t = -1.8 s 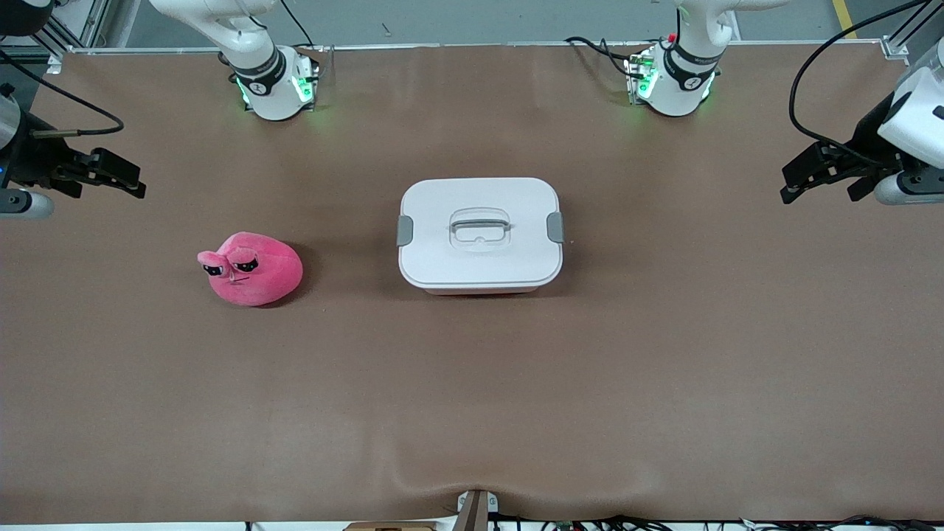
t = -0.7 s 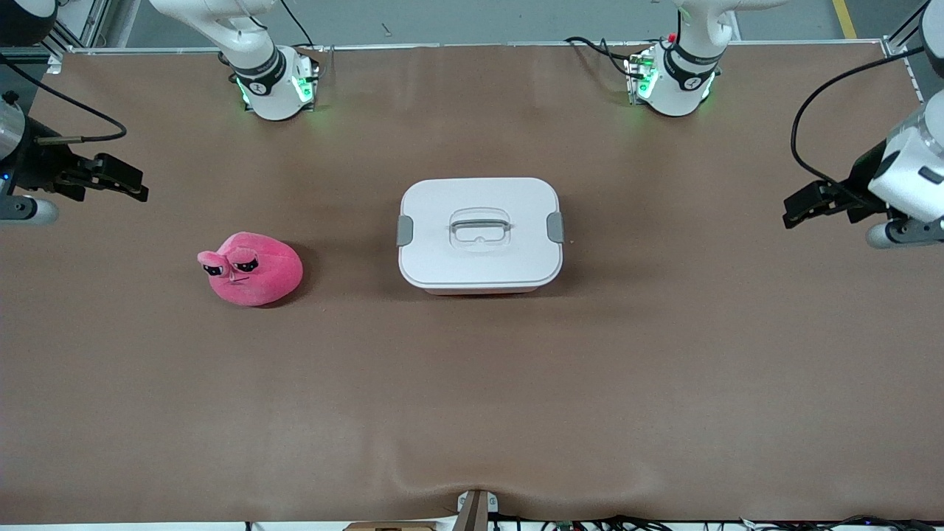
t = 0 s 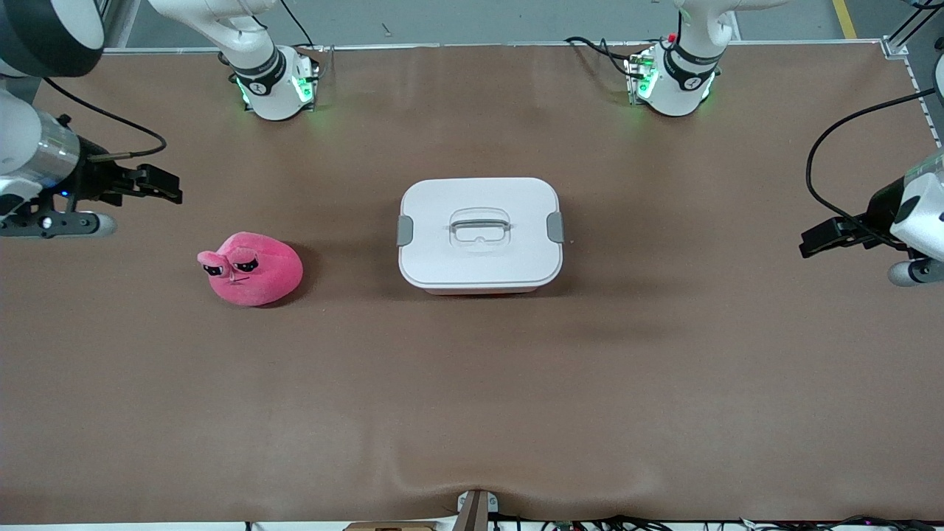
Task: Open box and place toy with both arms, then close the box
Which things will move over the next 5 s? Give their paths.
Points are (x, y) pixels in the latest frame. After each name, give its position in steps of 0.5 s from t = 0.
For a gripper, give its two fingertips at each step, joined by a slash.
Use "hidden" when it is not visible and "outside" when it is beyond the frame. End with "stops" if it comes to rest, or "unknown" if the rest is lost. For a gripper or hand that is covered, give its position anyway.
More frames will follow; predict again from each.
robot's left gripper: (805, 252)/(862, 244) (799, 262)/(846, 237) (735, 259)/(766, 218) (646, 248)/(666, 201) (599, 251)/(609, 203) (544, 251)/(546, 204) (504, 251)/(501, 208) (484, 245)/(481, 204) (477, 244)/(476, 212) (479, 240)/(478, 222) (482, 239)/(481, 226)
robot's right gripper: (122, 200)/(177, 198) (149, 207)/(203, 203) (167, 217)/(219, 212) (198, 231)/(248, 225) (204, 242)/(253, 236) (213, 251)/(261, 244) (214, 253)/(261, 245) (224, 261)/(269, 252) (225, 262)/(270, 252) (236, 261)/(264, 255) (245, 260)/(253, 259)

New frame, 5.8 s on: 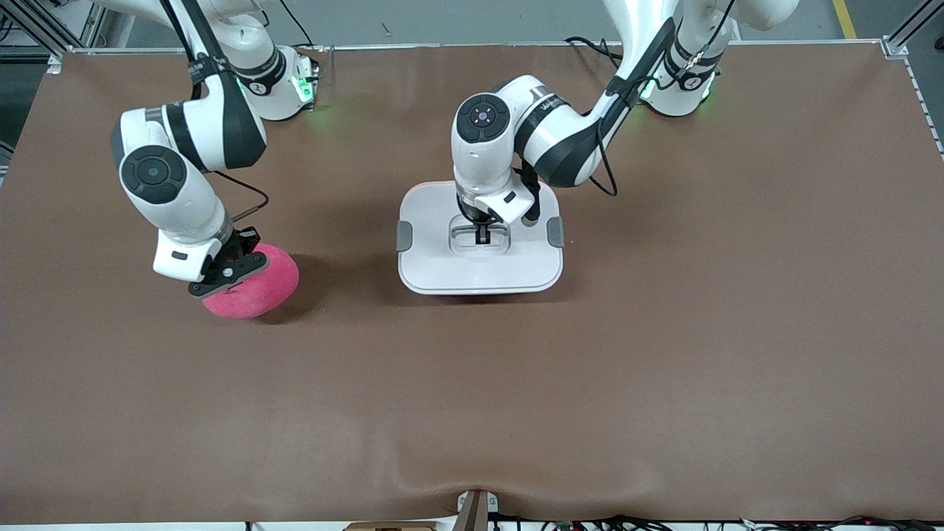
pink plush toy: (249, 280) (239, 291) (239, 295) (287, 279) (330, 250) (365, 230) (393, 224) (407, 227) (422, 229) (446, 234) (470, 239)
white box lid with grey handle: (481, 237) (478, 232) (491, 236) (543, 242) (609, 247) (661, 252) (708, 258) (719, 259) stops
robot's left gripper: (481, 233)/(481, 230) (479, 225)/(479, 222) (493, 231)/(493, 228) (540, 240)/(540, 236) (621, 242)/(621, 238) (664, 248)/(663, 244) (716, 252)/(716, 249) (740, 255)/(740, 251) stops
robot's right gripper: (230, 267)/(236, 264) (218, 274)/(224, 270) (222, 275)/(227, 270) (282, 251)/(284, 245) (335, 218)/(334, 213) (372, 201)/(371, 196) (399, 195)/(396, 191) (407, 196)/(404, 192) (424, 190)/(412, 161) (412, 188)/(404, 150) (349, 224)/(365, 184)

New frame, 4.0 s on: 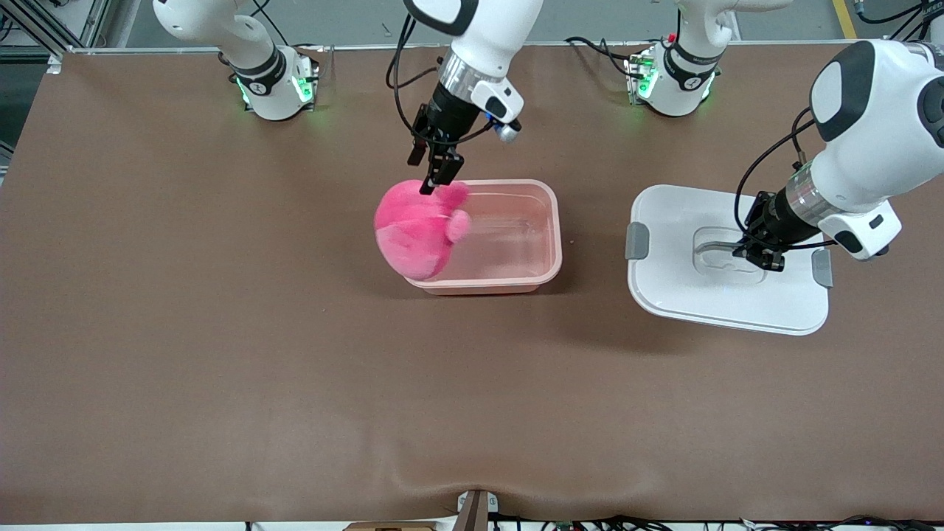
pink plush toy: (420, 229) (444, 234) (468, 239) (470, 239) (470, 239) (470, 239) (470, 239) (470, 239) hidden hidden hidden
white box lid with grey handle: (729, 260) (727, 260) (724, 260) (691, 253) (657, 244) (617, 241) (574, 240) (544, 240) (516, 242) (495, 239) (490, 243)
robot's left gripper: (738, 255)/(738, 251) (738, 255)/(737, 251) (736, 254)/(736, 251) (700, 248)/(700, 244) (666, 240)/(666, 236) (623, 236)/(623, 233) (579, 235)/(578, 232) (548, 235)/(548, 231) (519, 237)/(519, 234) (498, 233)/(498, 230) (492, 236)/(492, 233)
robot's right gripper: (423, 192)/(412, 166) (415, 185)/(406, 147) (354, 221)/(369, 181) (235, 267)/(274, 229) (146, 261)/(200, 234) (80, 219)/(138, 203) (94, 203)/(150, 198) (85, 193)/(140, 194) (70, 186)/(127, 188) (63, 196)/(123, 197) (56, 194)/(117, 194)

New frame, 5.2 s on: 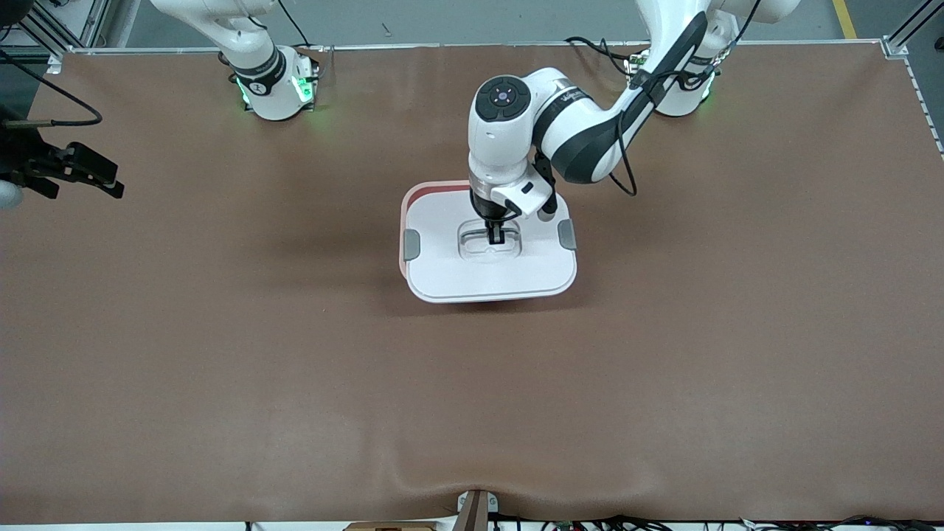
robot's left gripper: (491, 238)/(491, 235) (483, 233)/(482, 230) (478, 230)/(478, 227) (480, 232)/(480, 229) (482, 227)/(481, 224) (483, 226)/(483, 223) (481, 227)/(481, 224) (481, 227)/(481, 224) (491, 242)/(489, 217) (533, 247)/(530, 204) (583, 251)/(583, 204)
robot's right gripper: (60, 193)/(120, 193) (74, 192)/(132, 191) (73, 188)/(131, 187) (77, 188)/(135, 187) (78, 189)/(136, 188) (69, 189)/(129, 188) (70, 191)/(129, 189) (72, 194)/(131, 193) (71, 194)/(129, 193) (76, 189)/(132, 193) (75, 182)/(131, 186)

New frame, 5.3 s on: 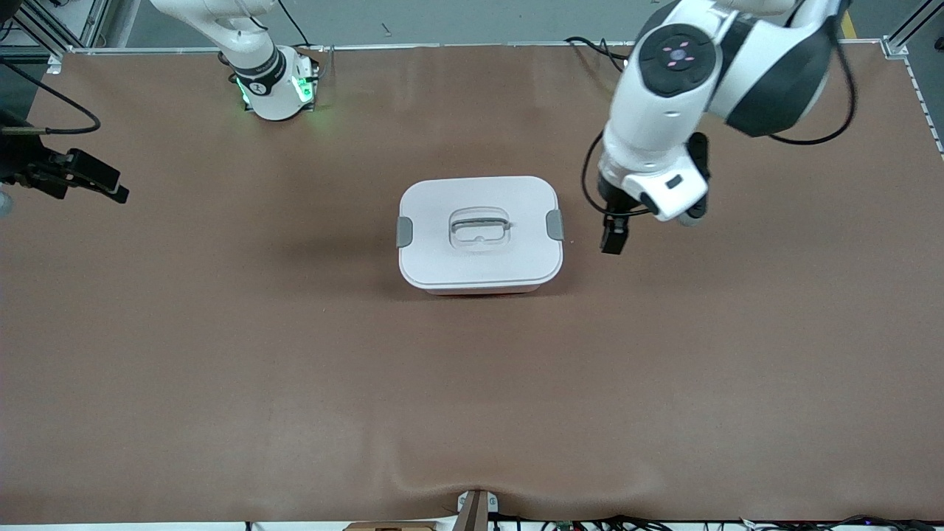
robot's left gripper: (608, 246)/(612, 198) (671, 249)/(686, 199) (695, 252)/(719, 206) (743, 255)/(784, 219) (818, 241)/(871, 226) (818, 192)/(877, 181) (842, 174)/(905, 169) (841, 174)/(904, 169) (839, 176)/(902, 171) (830, 184)/(892, 180) (812, 185)/(875, 183)

